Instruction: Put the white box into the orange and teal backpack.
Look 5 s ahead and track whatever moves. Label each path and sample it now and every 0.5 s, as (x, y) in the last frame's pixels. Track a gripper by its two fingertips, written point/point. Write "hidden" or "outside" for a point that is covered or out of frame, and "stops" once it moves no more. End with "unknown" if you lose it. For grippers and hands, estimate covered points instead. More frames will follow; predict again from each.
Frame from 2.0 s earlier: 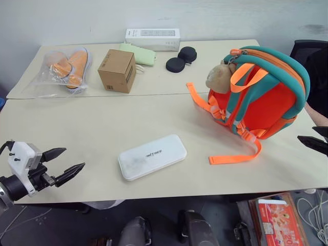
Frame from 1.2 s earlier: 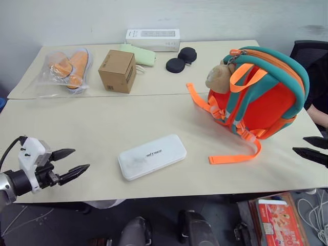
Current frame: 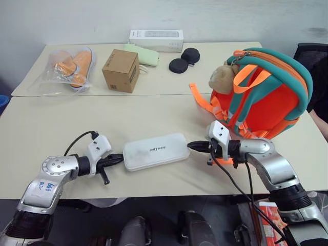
white flat box: (156, 152) (156, 148) (158, 148) (161, 147) (160, 144) (165, 144) (131, 108) (115, 87) (114, 71) (139, 77) (165, 98)
orange and teal backpack: (261, 94) (261, 94) (261, 94) (261, 94) (261, 94) (261, 94) (261, 94) (263, 88) (249, 97) (236, 115) (245, 117)
tan plush keychain: (221, 78) (221, 78) (221, 78) (221, 78) (221, 78) (221, 78) (221, 78) (227, 63) (214, 83) (202, 117) (214, 117)
left gripper: (125, 159)/(124, 155) (120, 153)/(116, 147) (125, 155)/(116, 151) (143, 147)/(135, 147) (153, 149)/(147, 149) (158, 150)/(152, 150) (129, 117)/(124, 119) (116, 98)/(111, 101) (114, 84)/(109, 88) (132, 93)/(128, 93) (153, 111)/(149, 106)
right gripper: (187, 146)/(189, 144) (194, 144)/(196, 142) (194, 142)/(196, 140) (193, 146)/(195, 144) (192, 149)/(194, 147) (197, 146)/(199, 143) (228, 117)/(242, 111) (223, 92)/(234, 91) (223, 110)/(231, 108) (229, 148)/(237, 141) (234, 151)/(242, 145)

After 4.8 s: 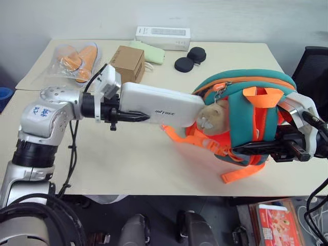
white flat box: (161, 105) (170, 87) (180, 83) (191, 86) (205, 92) hidden hidden hidden hidden hidden hidden
orange and teal backpack: (243, 116) (249, 118) (252, 119) (255, 117) (255, 116) (252, 115) (249, 113) (250, 115) (250, 118) (249, 118) (245, 115)
tan plush keychain: (213, 118) (215, 116) (216, 114) (216, 112) (215, 112) (210, 115) (205, 110) (200, 90) (199, 92) (196, 92) (168, 88)
left gripper: (150, 117)/(147, 113) (157, 101)/(153, 97) (167, 95)/(163, 91) (179, 98)/(175, 93) (193, 102)/(190, 96) (214, 112)/(214, 103) (197, 110)/(196, 93) (187, 106)/(184, 78) (195, 105)/(191, 77) (196, 99)/(193, 86) (168, 92)/(165, 80)
right gripper: (232, 149)/(240, 143) (238, 155)/(246, 148) (238, 153)/(246, 147) (234, 148)/(242, 142) (229, 144)/(237, 138) (219, 142)/(228, 137) (213, 140)/(221, 136) (213, 143)/(221, 139) (217, 149)/(225, 145) (220, 149)/(228, 144) (232, 146)/(240, 142)

